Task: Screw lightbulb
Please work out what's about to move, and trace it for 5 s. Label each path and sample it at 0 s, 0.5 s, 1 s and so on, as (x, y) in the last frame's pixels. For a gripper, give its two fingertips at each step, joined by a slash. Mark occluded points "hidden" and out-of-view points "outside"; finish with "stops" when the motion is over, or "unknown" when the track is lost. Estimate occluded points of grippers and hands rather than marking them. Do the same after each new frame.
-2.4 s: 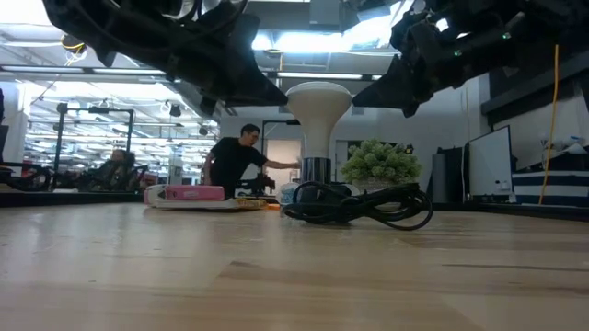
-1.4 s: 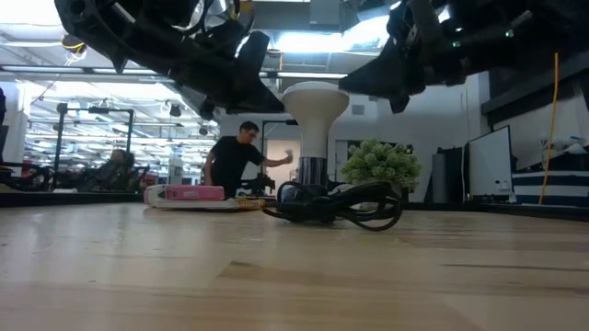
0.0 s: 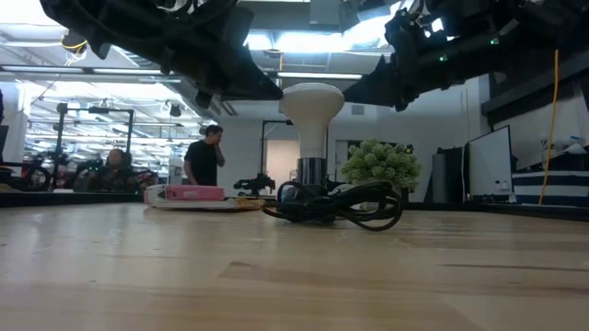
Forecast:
bundled black power cord: (333, 205) (328, 205) (327, 205) (327, 205) (327, 205) (325, 205) (307, 204) (296, 204) stops
robot's left gripper: (281, 96)/(281, 96) (279, 103)/(279, 103) (280, 97)/(280, 97) (274, 40)/(274, 40) (282, 79)/(282, 79) (283, 95)/(283, 95) (280, 102)/(280, 102) (280, 105)/(280, 105) (278, 62)/(278, 62) (289, 65)/(289, 65) (294, 90)/(294, 90)
robot's right gripper: (341, 96)/(341, 97) (340, 87)/(340, 88) (339, 70)/(338, 71) (349, 51)/(349, 51) (348, 84)/(348, 85) (342, 101)/(342, 102) (342, 97)/(342, 98) (338, 69)/(338, 70) (356, 44)/(356, 44) (350, 82)/(351, 83) (345, 95)/(345, 96)

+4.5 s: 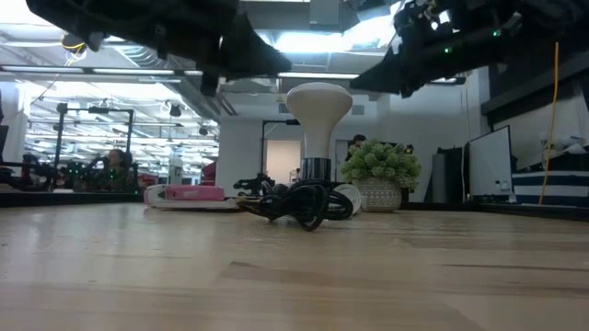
bundled black power cord: (296, 204) (296, 204) (296, 204) (277, 203) (265, 202) stops
robot's left gripper: (289, 65)/(289, 65) (294, 90)/(294, 90) (291, 96)/(291, 96) (290, 101)/(290, 101) (285, 48)/(285, 48) (288, 61)/(288, 61) (294, 83)/(294, 83) (293, 96)/(293, 96) (294, 84)/(294, 84) (299, 82)/(299, 82) (302, 89)/(302, 89)
robot's right gripper: (350, 82)/(351, 83) (345, 95)/(345, 96) (346, 87)/(346, 88) (346, 81)/(346, 81) (358, 45)/(358, 46) (357, 83)/(357, 84) (355, 94)/(355, 94) stops

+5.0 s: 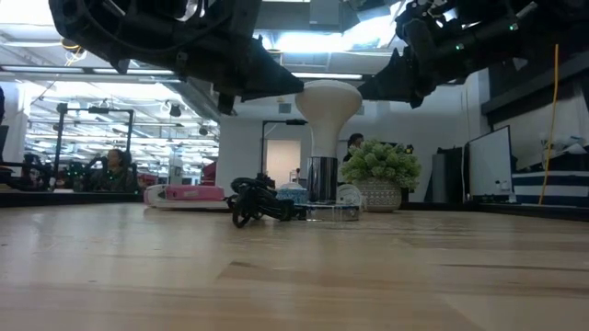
bundled black power cord: (261, 202) (261, 202) (244, 200) (240, 200) (241, 200) (242, 200) (246, 200) stops
small white lightbulb: (344, 198) (344, 198) (346, 198) (346, 199) (346, 199) (347, 199) (352, 199) (354, 200) stops
robot's left gripper: (302, 89)/(302, 89) (297, 93)/(297, 93) (294, 96)/(294, 96) (291, 65)/(291, 65) (302, 69)/(302, 69) (317, 89)/(317, 89) (311, 92)/(311, 92) (309, 88)/(309, 88) outside outside outside
robot's right gripper: (355, 94)/(355, 94) (355, 91)/(355, 91) (354, 79)/(354, 80) (356, 58)/(356, 59) (362, 96)/(363, 97) (362, 105)/(362, 106) (368, 104)/(367, 105) (369, 95)/(369, 96) outside outside outside

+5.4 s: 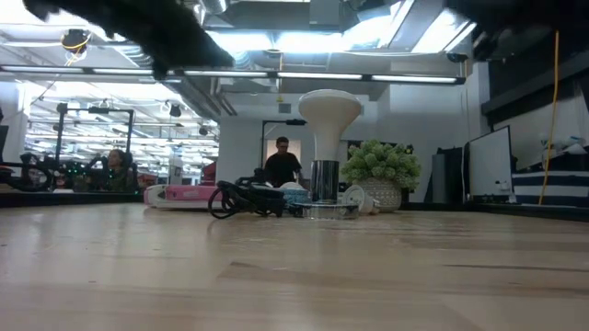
large white flood lightbulb: (329, 126) (329, 126) (329, 126) (330, 125) (330, 125) (334, 124) (339, 123) (337, 123) (337, 123) (338, 123) (346, 121)
chrome lamp socket base: (324, 194) (324, 194) (325, 194) (327, 194) (327, 194) (331, 194) (333, 194) (333, 194) (333, 194) (334, 194) (341, 194)
bundled black power cord: (248, 200) (248, 200) (248, 200) (248, 200) (248, 200) (254, 200) (266, 202) (275, 202) (276, 202) (278, 203) (289, 204)
robot's left gripper: (230, 59)/(230, 59) (277, 95)/(277, 95) (306, 111)/(306, 111) (311, 110)/(311, 110) (303, 104)/(303, 104) (304, 105)/(304, 105) (307, 100)/(307, 100) (307, 92)/(307, 92) (300, 68)/(300, 68) (310, 98)/(310, 98) (312, 99)/(312, 99)
robot's right gripper: (447, 2)/(446, 3) (383, 91)/(383, 92) (368, 99)/(368, 100) (369, 101)/(369, 102) (368, 97)/(368, 98) (368, 98)/(368, 99) (371, 105)/(371, 106) (372, 101)/(373, 102) (374, 69)/(374, 70) (376, 93)/(377, 94) (378, 103)/(378, 104)

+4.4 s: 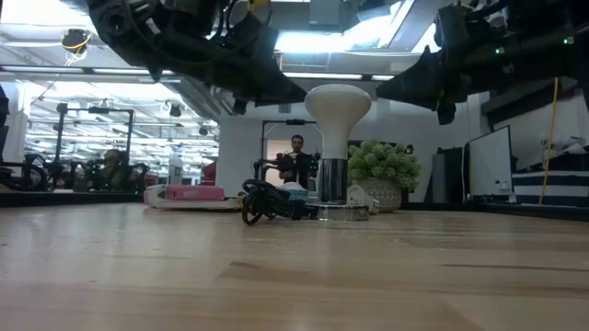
large white flood lightbulb: (337, 123) (345, 122) (347, 121) (348, 120) (348, 120) (345, 121) (350, 121) stops
chrome lamp socket base: (333, 194) (339, 194) (343, 194) (344, 194) (344, 194) (343, 194) (349, 195) stops
bundled black power cord: (276, 202) (287, 204) (294, 204) (295, 204) (295, 204) (295, 204) (330, 205) (337, 205) stops
robot's left gripper: (307, 97)/(307, 97) (311, 101)/(311, 101) (314, 92)/(314, 92) (312, 50)/(312, 50) (306, 77)/(306, 77) (313, 101)/(313, 101) (318, 94)/(318, 94) (321, 66)/(321, 66) (314, 95)/(314, 95) (319, 98)/(319, 98) (323, 92)/(323, 92)
robot's right gripper: (376, 92)/(377, 92) (379, 101)/(379, 102) (376, 110)/(377, 110) (375, 67)/(375, 68) (384, 78)/(384, 79) (381, 101)/(381, 102) (382, 105)/(382, 106) (379, 100)/(380, 101) (390, 72)/(390, 73) (381, 91)/(381, 92) (383, 100)/(383, 101)

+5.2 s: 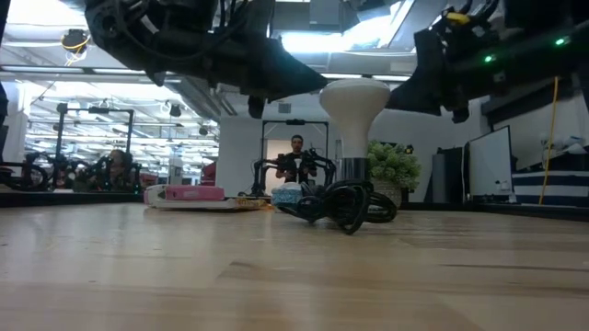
robot's left gripper: (325, 87)/(325, 87) (327, 63)/(327, 63) (318, 75)/(318, 75) (319, 92)/(319, 92) (320, 92)/(320, 92) (322, 87)/(322, 87) (324, 56)/(324, 56) (317, 99)/(317, 99) (325, 107)/(325, 107) (329, 104)/(329, 104) (330, 101)/(330, 101)
robot's right gripper: (380, 103)/(381, 104) (376, 104)/(376, 104) (393, 49)/(393, 50) (385, 84)/(385, 84) (383, 91)/(383, 91) (373, 102)/(373, 103) (384, 62)/(385, 63) (386, 69)/(387, 70) (385, 89)/(385, 90) (381, 101)/(381, 101) (375, 106)/(375, 106)

